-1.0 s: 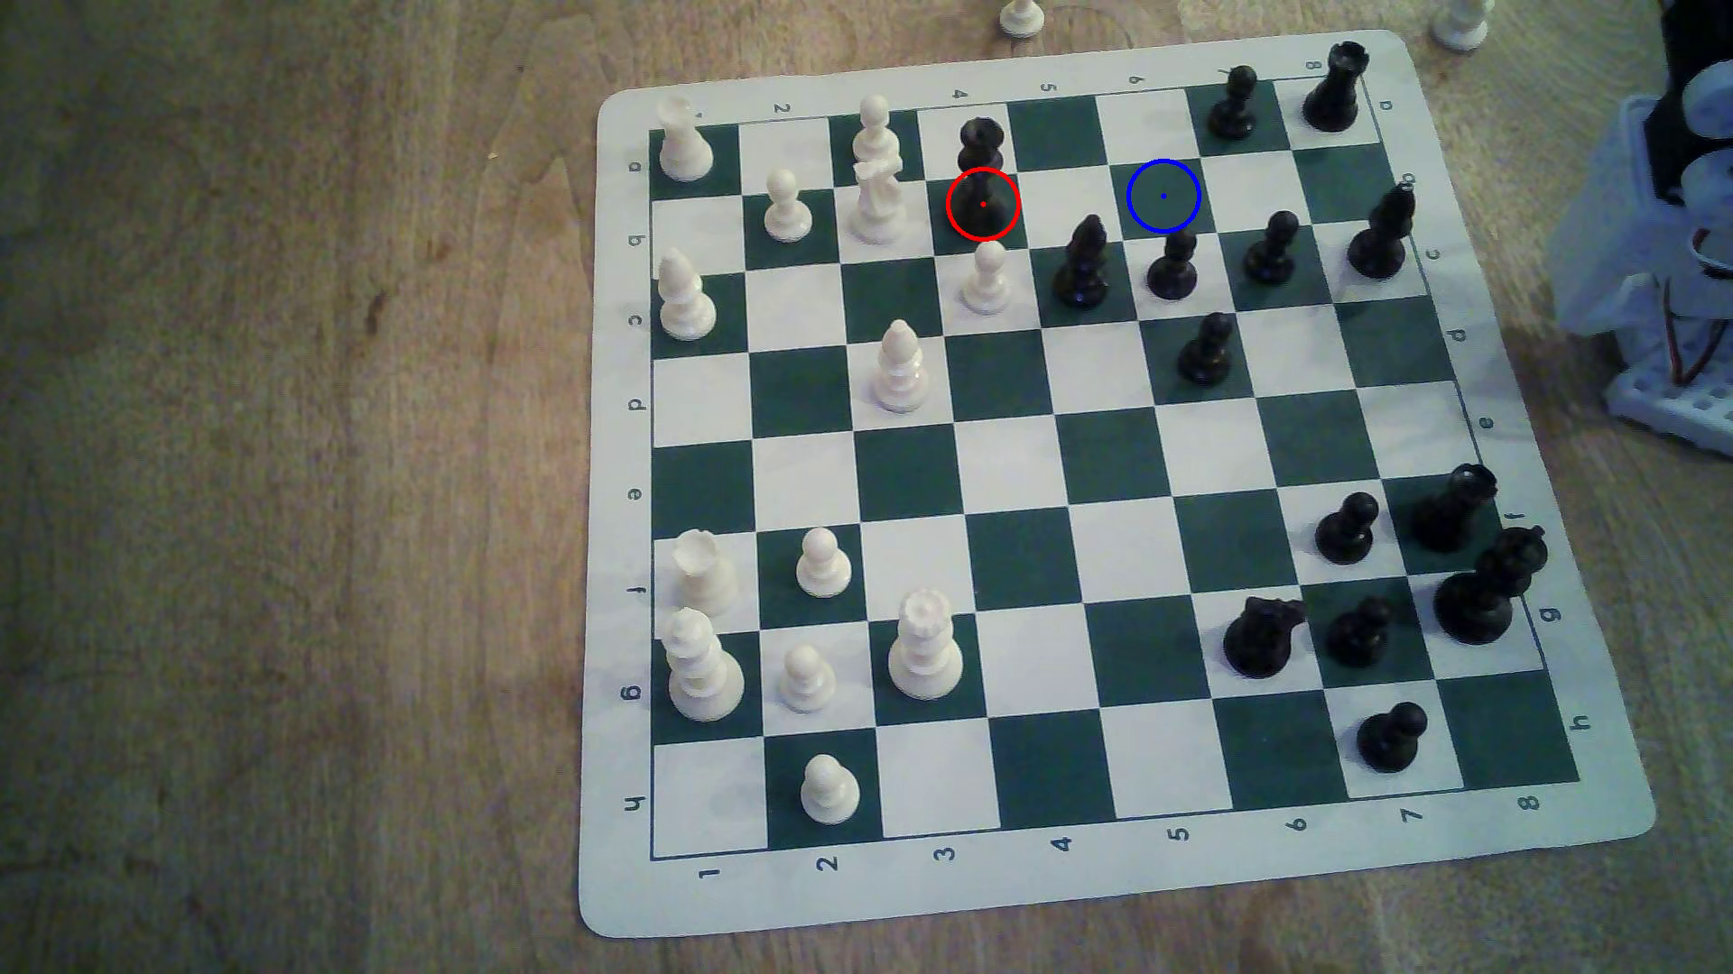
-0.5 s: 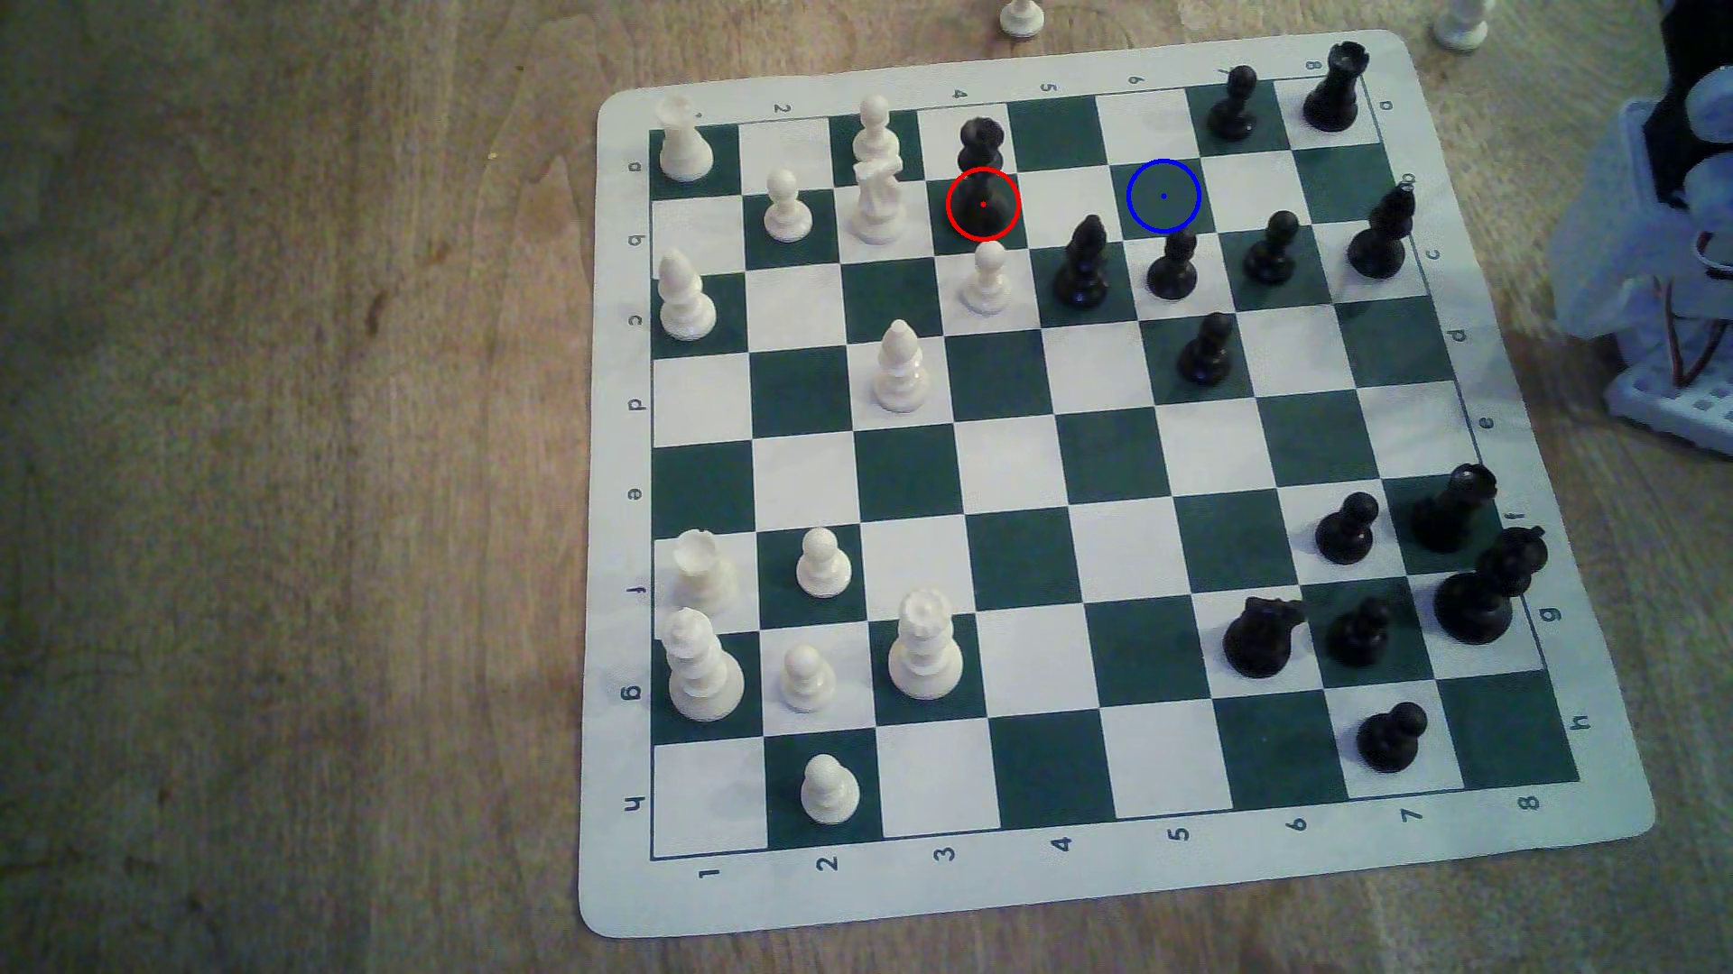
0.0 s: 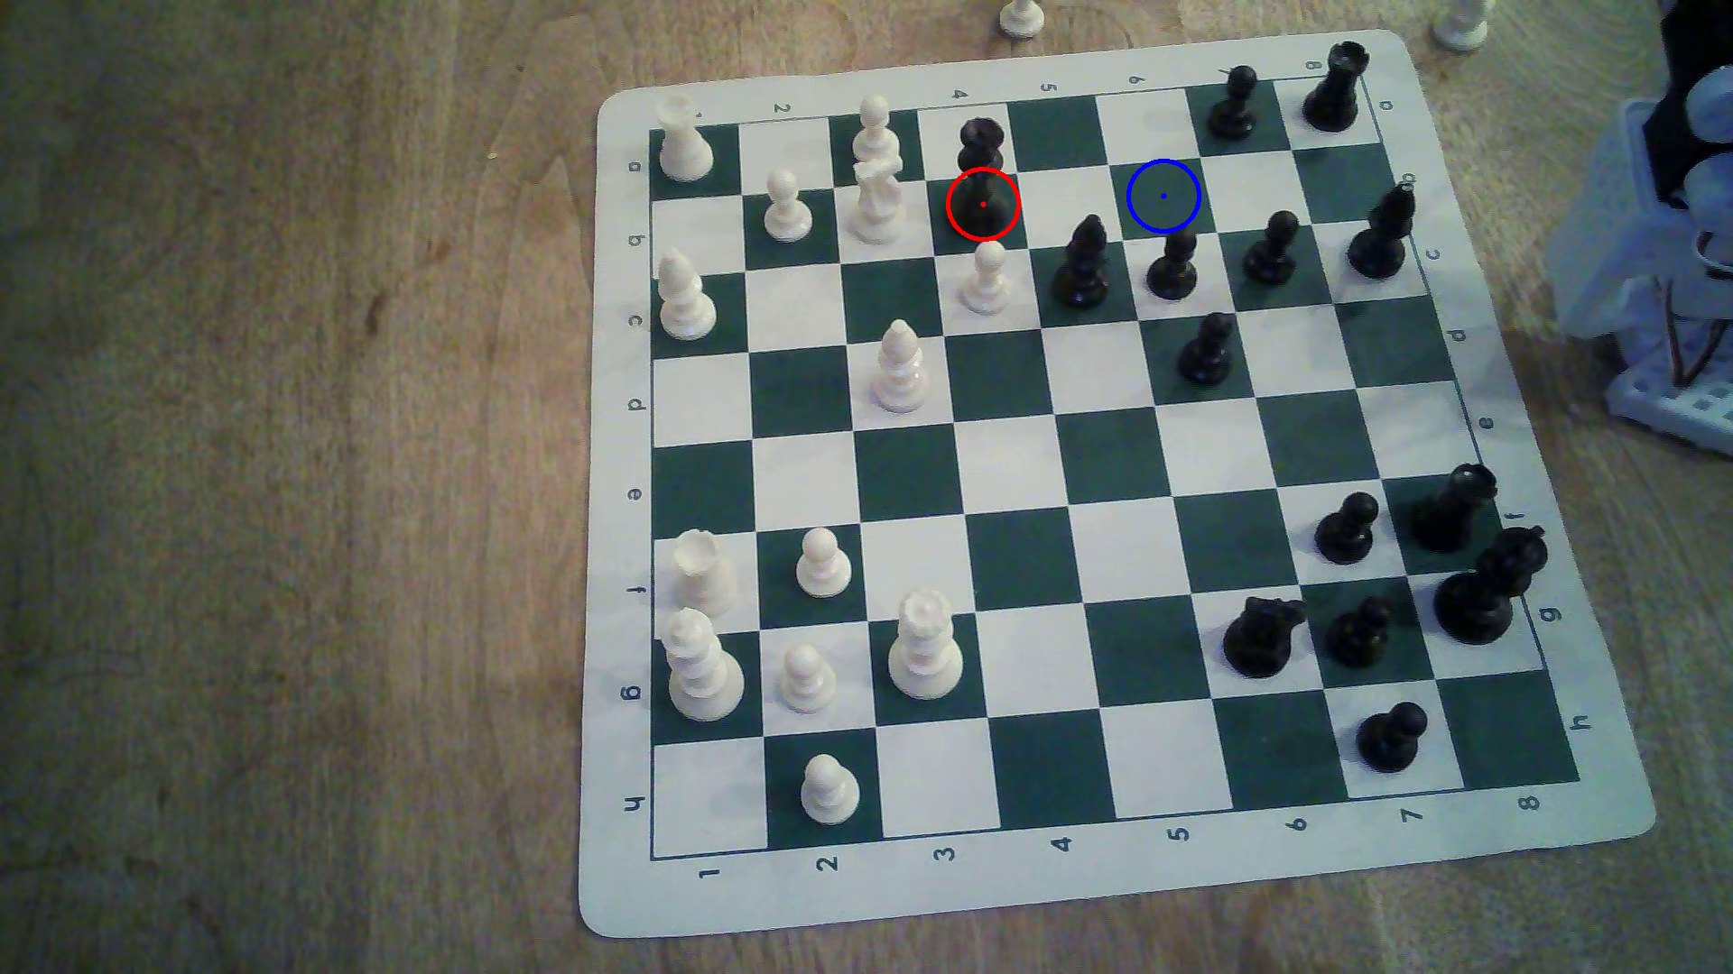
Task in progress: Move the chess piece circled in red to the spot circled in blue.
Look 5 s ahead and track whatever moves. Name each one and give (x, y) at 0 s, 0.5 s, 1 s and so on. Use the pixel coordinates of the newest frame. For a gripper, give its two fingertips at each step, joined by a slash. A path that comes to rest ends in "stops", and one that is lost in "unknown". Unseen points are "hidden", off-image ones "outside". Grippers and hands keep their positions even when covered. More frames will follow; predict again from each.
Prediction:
black chess queen: (983, 179) (983, 179) (983, 179) (983, 179) (983, 179) (983, 179) (983, 179) (983, 179) (986, 166) (1030, 122) (1131, 104)
gripper: outside outside outside (1192, 40)/(1193, 42) (1074, 86)/(1070, 131) (1005, 101)/(995, 139) (992, 132)/(983, 167) (975, 162)/(968, 189) (965, 152)/(961, 165) (1014, 77)/(1010, 90) (1124, 69)/(1120, 82)

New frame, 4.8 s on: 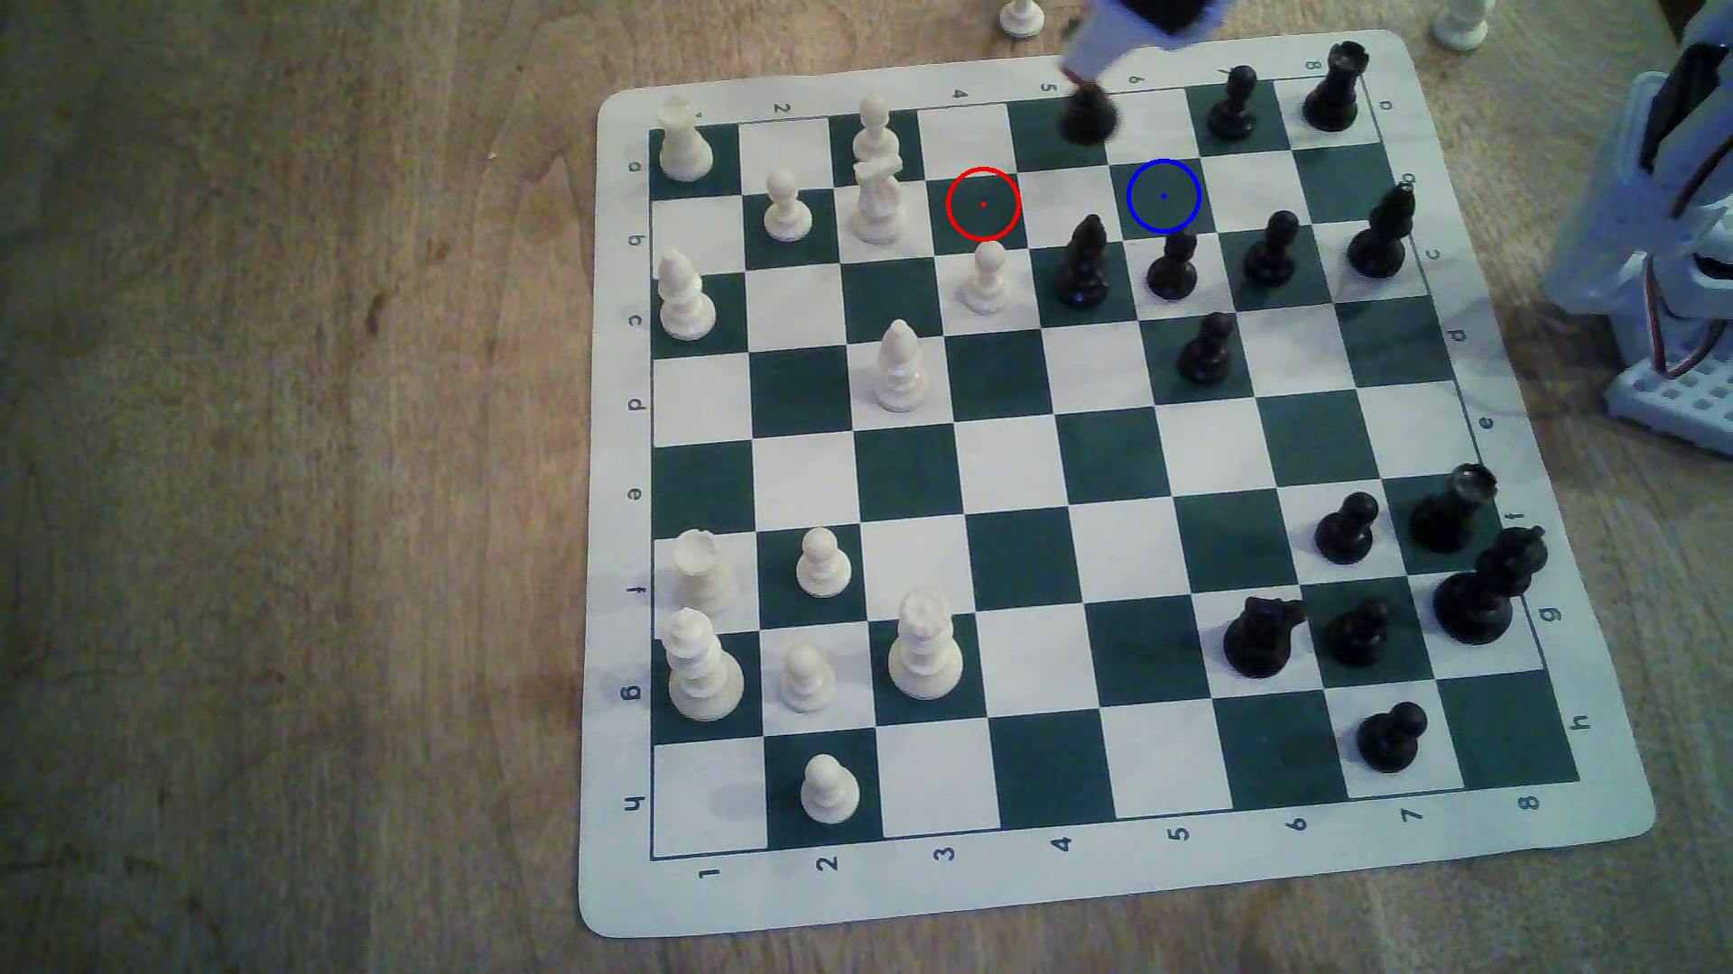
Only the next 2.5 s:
black chess queen: (1088, 87) (1194, 130) (1179, 152) (1169, 166) stops
gripper: (1079, 55)/(1074, 68) (1169, 93)/(1165, 106) (1154, 113)/(1150, 126) (1146, 131)/(1142, 144) (1145, 117)/(1139, 135) (1177, 120)/(1162, 165)

